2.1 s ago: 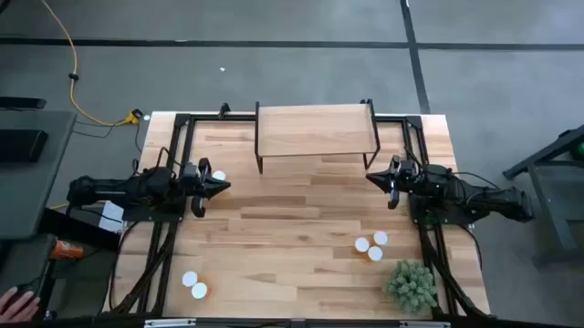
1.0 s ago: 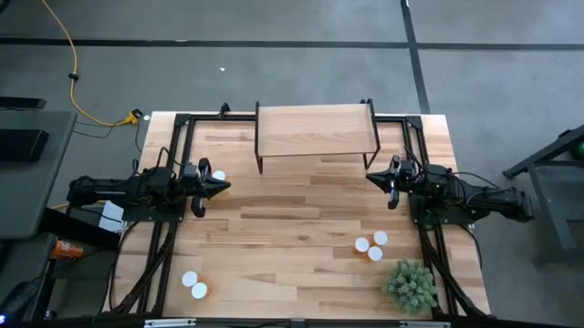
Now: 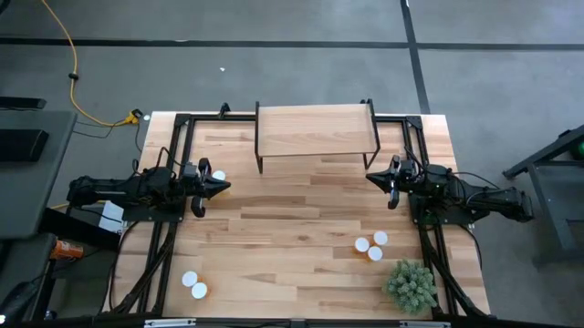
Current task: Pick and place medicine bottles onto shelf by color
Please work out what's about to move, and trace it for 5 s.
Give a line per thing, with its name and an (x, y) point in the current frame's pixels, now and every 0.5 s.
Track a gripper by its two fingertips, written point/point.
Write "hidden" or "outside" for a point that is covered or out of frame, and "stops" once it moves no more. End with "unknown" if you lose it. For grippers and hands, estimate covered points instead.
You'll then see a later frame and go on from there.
robot's left gripper: (230, 185)/(230, 185) (230, 185)/(230, 185) (230, 185)/(230, 185) (230, 185)/(230, 185) (225, 171)/(225, 171) (232, 154)/(235, 161) (221, 157)/(234, 171) (217, 166)/(225, 183) (216, 170)/(223, 187) (216, 172)/(221, 184) (217, 172)/(222, 182)

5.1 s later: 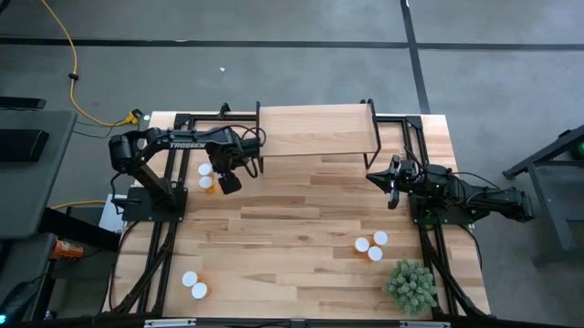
robot's left gripper: (220, 170)/(225, 180) (218, 164)/(222, 174) (226, 123)/(232, 134) (255, 105)/(261, 116) (262, 111)/(268, 122) (262, 111)/(268, 122) (261, 111)/(267, 122) (262, 111)/(267, 122) (261, 110)/(267, 123) (262, 108)/(269, 122) (271, 92)/(278, 101)

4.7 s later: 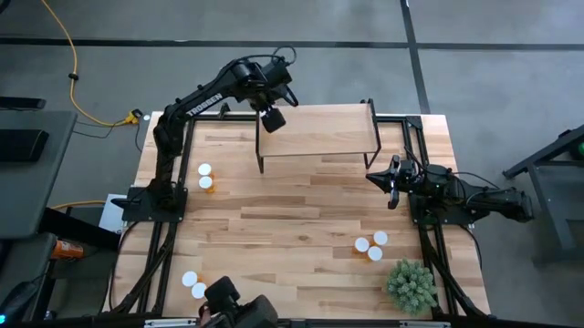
robot's left gripper: (264, 102)/(272, 114) (276, 88)/(278, 90) (260, 109)/(260, 109) (267, 111)/(267, 111) (264, 111)/(264, 111) (263, 112)/(263, 112) (266, 107)/(266, 107) (272, 110)/(272, 110) (271, 112)/(271, 112) (270, 113)/(270, 113) (270, 107)/(270, 107)

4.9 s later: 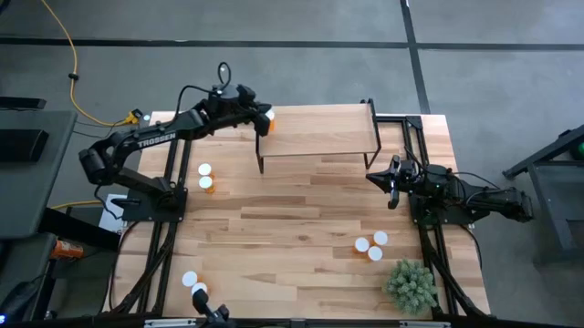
robot's left gripper: (270, 106)/(270, 106) (270, 113)/(270, 113) (267, 112)/(267, 112) (270, 112)/(270, 112) (263, 103)/(263, 103) (256, 148)/(256, 148) (241, 174)/(241, 174) (225, 162)/(225, 162) stops
robot's right gripper: (365, 176)/(365, 176) (365, 176)/(365, 176) (365, 176)/(365, 176) (365, 176)/(365, 176) (365, 176)/(365, 176) (365, 176)/(365, 176) (388, 153)/(388, 153) (362, 164)/(362, 164) (355, 201)/(356, 200) (364, 239)/(372, 224) (362, 257)/(372, 239)

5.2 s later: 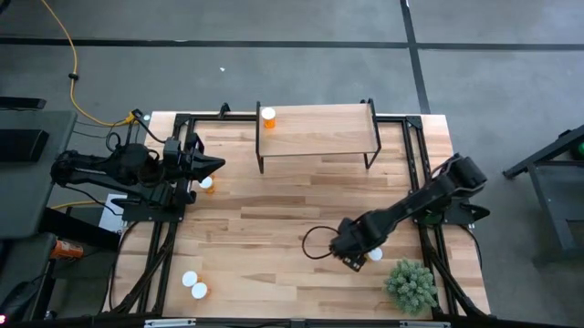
orange pill bottle with white cap: hidden hidden hidden (291, 155) (283, 158) (275, 157) (272, 145) hidden hidden hidden (268, 131)
robot's left gripper: (225, 162)/(225, 162) (225, 162)/(225, 162) (225, 162)/(225, 162) (231, 162)/(231, 162) (257, 152)/(257, 152) (271, 154)/(271, 154) (259, 151)/(259, 151) (229, 133)/(229, 133) stops
robot's right gripper: (358, 255)/(368, 240) (358, 251)/(366, 241) (349, 235)/(354, 223) (304, 170)/(311, 158) (287, 164)/(293, 153) (279, 161)/(284, 150) (270, 146)/(277, 135) (265, 136)/(273, 127) (266, 136)/(274, 126) (265, 137)/(275, 125) (270, 138)/(279, 124)

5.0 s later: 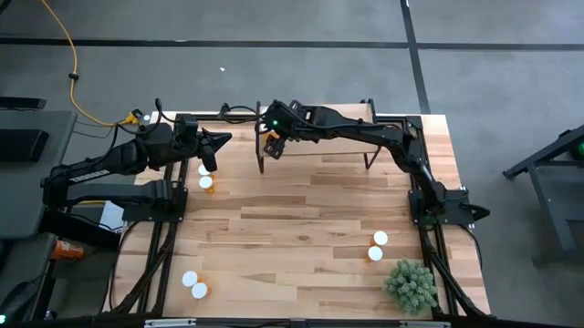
orange pill bottle with white cap: (379, 240) (379, 240) (379, 240) (379, 240) hidden hidden hidden hidden hidden (283, 160) (270, 151)
robot's left gripper: (232, 135)/(232, 135) (231, 141)/(231, 141) (224, 158)/(224, 158) (230, 162)/(230, 162) (230, 162)/(230, 162) (230, 162)/(230, 162) (230, 162)/(230, 162) (230, 160)/(230, 160) (231, 161)/(231, 161) (252, 156)/(252, 156) (264, 151)/(264, 151)
robot's right gripper: (270, 138)/(279, 124) (289, 151)/(295, 135) (318, 183)/(326, 169) (380, 217)/(397, 214) (369, 238)/(386, 237) (374, 237)/(391, 237) (371, 241)/(386, 240) (373, 235)/(386, 234) (334, 193)/(344, 186) (281, 165)/(288, 154) (273, 155)/(279, 144)

